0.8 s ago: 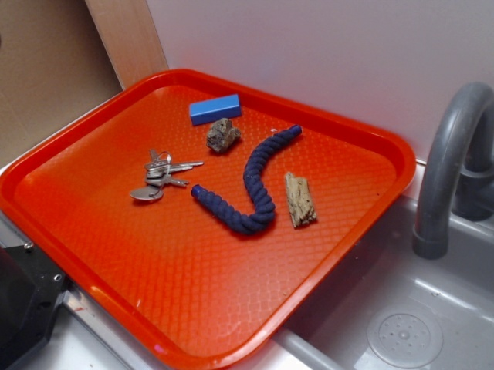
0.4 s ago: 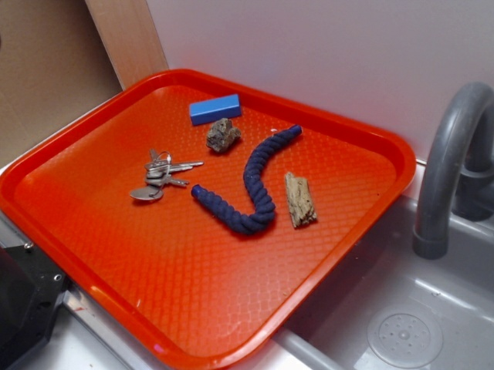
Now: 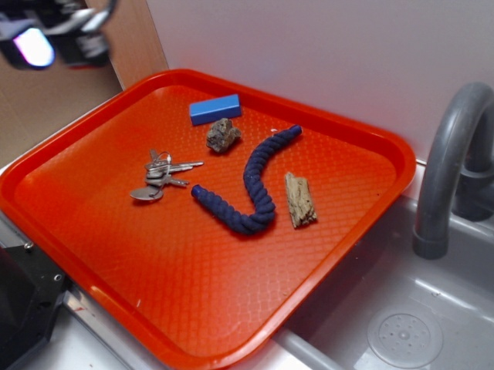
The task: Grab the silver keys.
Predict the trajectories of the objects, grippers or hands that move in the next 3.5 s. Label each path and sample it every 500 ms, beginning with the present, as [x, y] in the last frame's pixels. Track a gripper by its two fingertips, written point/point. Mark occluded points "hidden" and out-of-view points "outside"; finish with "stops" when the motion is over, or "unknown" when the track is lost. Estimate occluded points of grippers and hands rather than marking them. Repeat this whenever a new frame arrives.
silver keys: [161, 177] [161, 177] [161, 177] [164, 173] [166, 169] [154, 138] [132, 87] [114, 46]
robot's right gripper: [53, 63]/[98, 58] [133, 145]/[188, 126] [126, 166]/[180, 151] [140, 184]/[193, 172] [168, 176]/[214, 165] [180, 172]/[202, 167] [135, 118]/[147, 115] outside

